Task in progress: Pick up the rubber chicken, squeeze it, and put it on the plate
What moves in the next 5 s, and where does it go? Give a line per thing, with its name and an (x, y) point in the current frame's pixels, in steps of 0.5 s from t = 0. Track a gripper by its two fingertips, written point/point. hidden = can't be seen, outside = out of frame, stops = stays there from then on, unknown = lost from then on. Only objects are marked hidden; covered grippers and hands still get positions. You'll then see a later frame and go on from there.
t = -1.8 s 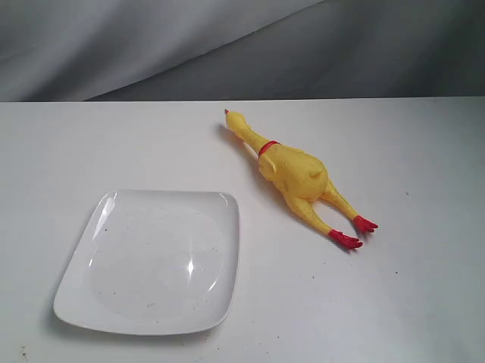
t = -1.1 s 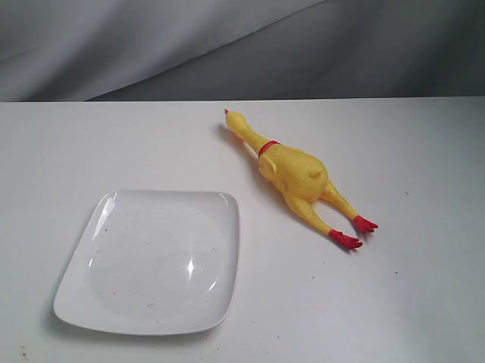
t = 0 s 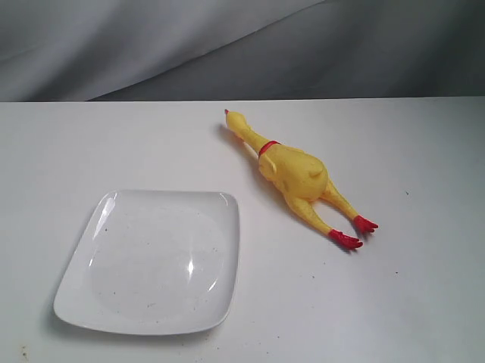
yellow rubber chicken: (294, 174) (294, 174) (294, 174) (294, 174) (293, 173) (292, 172) (292, 172) (297, 161) (307, 144) (316, 127) (305, 163)
right gripper: outside outside outside (360, 168)/(355, 192) (334, 175)/(329, 199) (324, 178)/(319, 201) (323, 184)/(319, 208) (336, 172)/(342, 196) (360, 144)/(380, 170) (384, 115)/(418, 144) (382, 150)/(438, 199)

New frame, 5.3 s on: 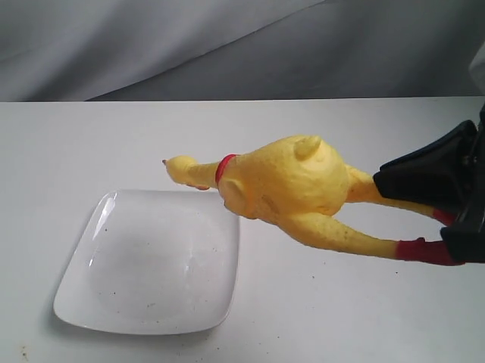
yellow rubber chicken: (296, 193) (296, 189) (294, 188) (293, 187) (290, 187) (288, 187) (291, 186) (293, 184) (295, 182) (297, 179) (291, 187)
left gripper: outside outside outside outside outside (93, 161)/(118, 240) (163, 156)/(184, 241) (233, 151)/(250, 242) (254, 156)/(269, 230) (263, 163)/(276, 215) (259, 149)/(283, 231)
right gripper: (377, 181)/(447, 244) (377, 178)/(446, 240) (376, 177)/(444, 238) (374, 176)/(443, 236) (371, 176)/(443, 235) (369, 176)/(443, 234) (368, 175)/(443, 233) (367, 174)/(443, 231) (367, 174)/(445, 231) (368, 175)/(447, 232) (365, 177)/(446, 236)

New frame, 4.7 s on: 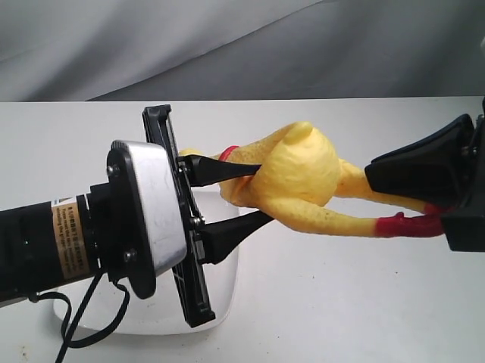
yellow rubber chicken: (297, 180) (286, 191) (286, 191) (289, 197) (286, 199) (288, 191) (288, 193) (289, 196) (289, 199) (254, 195) (196, 189)
left gripper: (261, 168)/(274, 216) (258, 137)/(288, 241) (254, 153)/(277, 232) (249, 172)/(262, 227) (245, 137)/(273, 239) (242, 164)/(256, 218) (240, 169)/(254, 218) (238, 174)/(251, 219) (236, 178)/(249, 219) outside outside
right gripper: (368, 175)/(446, 232) (363, 179)/(446, 238) (364, 176)/(446, 235) (365, 176)/(446, 235) (363, 178)/(446, 237) (365, 178)/(446, 237) (364, 180)/(446, 238) (363, 182)/(446, 240) (362, 183)/(446, 242) (329, 178)/(402, 235) (274, 169)/(328, 223)

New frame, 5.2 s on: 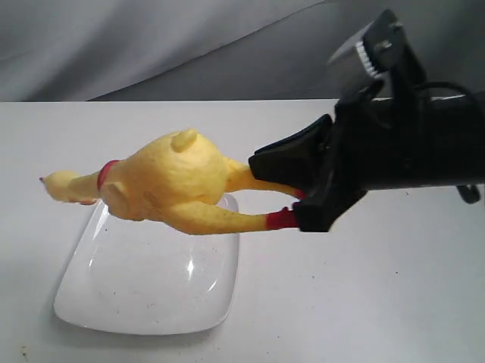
yellow rubber chicken: (173, 186) (165, 199) (162, 214) (183, 232) (191, 235) stops
right gripper: (252, 166)/(298, 218) (228, 179)/(261, 237) (214, 193)/(233, 254) (237, 213)/(241, 263) (284, 194)/(274, 239) (360, 110)/(355, 185) (435, 38)/(446, 145) outside outside outside outside

